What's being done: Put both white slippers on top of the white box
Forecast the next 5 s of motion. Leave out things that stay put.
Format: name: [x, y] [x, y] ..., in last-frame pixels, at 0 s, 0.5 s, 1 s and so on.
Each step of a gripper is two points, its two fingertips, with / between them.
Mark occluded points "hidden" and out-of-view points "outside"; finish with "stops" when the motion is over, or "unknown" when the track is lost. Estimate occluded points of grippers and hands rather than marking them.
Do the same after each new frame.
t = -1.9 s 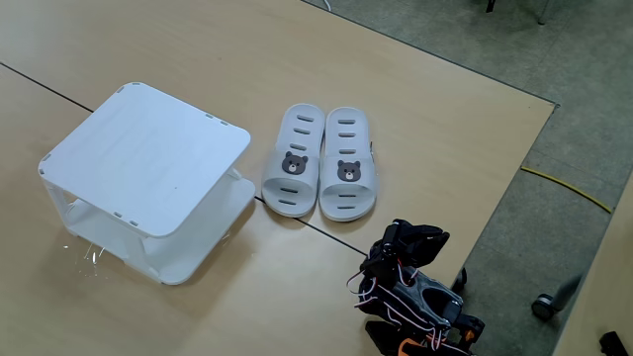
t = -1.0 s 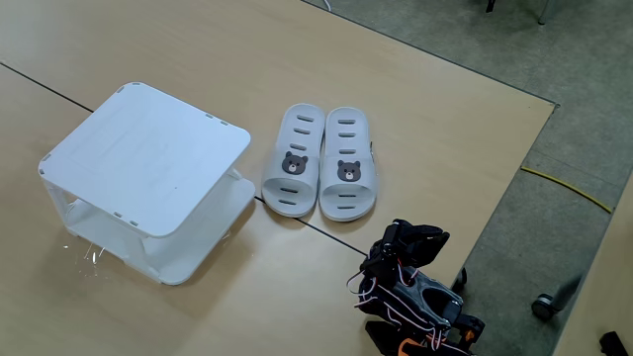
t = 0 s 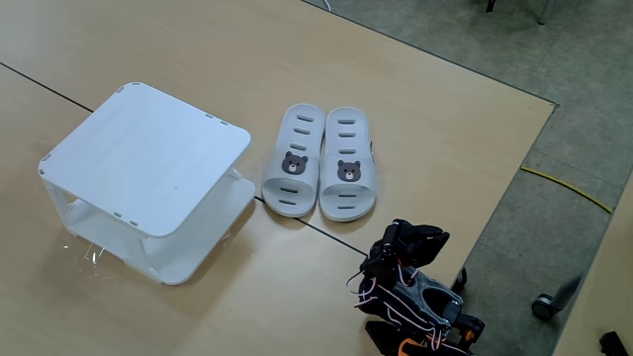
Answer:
white bear slipper: [294, 161] [294, 161] [294, 161] [294, 161] [294, 161] [294, 161] [294, 160] [296, 153] [295, 144] [283, 118] [209, 123]
black robot gripper: [449, 234]/[443, 230] [449, 234]/[443, 230] [449, 234]/[443, 230] [430, 230]/[425, 228] [337, 210]/[333, 217] [284, 186]/[280, 201] [291, 159]/[286, 179] [301, 144]/[299, 172] [299, 134]/[299, 158] [286, 109]/[289, 126] [223, 119]/[233, 141]

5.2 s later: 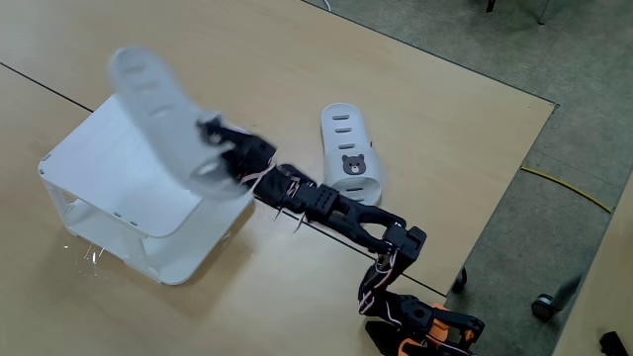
white bear slipper: [179, 126] [126, 168] [116, 157] [119, 165] [123, 173] stops
black robot gripper: [198, 124]/[211, 146] [149, 158]/[163, 180] [137, 148]/[151, 174] [140, 154]/[150, 182] [142, 159]/[150, 189] [186, 159]/[187, 188] [272, 147]/[266, 156] [307, 150]/[300, 158] [328, 156]/[322, 170] [348, 163]/[344, 182] [348, 152]/[347, 174]

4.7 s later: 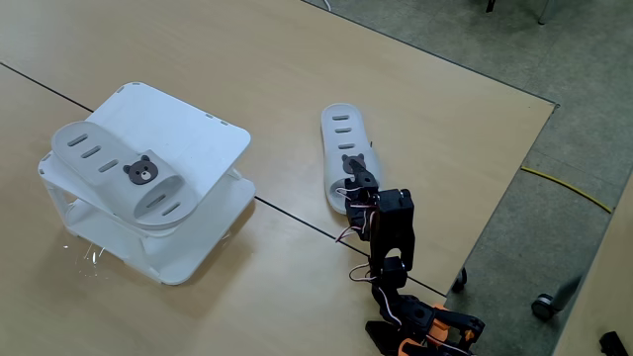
white bear slipper: [350, 159] [350, 160] [369, 138] [318, 73] [204, 118] [170, 115] [169, 123] [169, 131] [168, 138] stops
black robot gripper: [350, 158]/[347, 181] [347, 147]/[347, 169] [369, 129]/[366, 145] [323, 67]/[324, 89] [225, 113]/[234, 137] [189, 110]/[202, 133] [198, 116]/[206, 141] [207, 123]/[211, 149] [216, 130]/[216, 156] [302, 168]/[299, 182] [388, 206]/[381, 208]

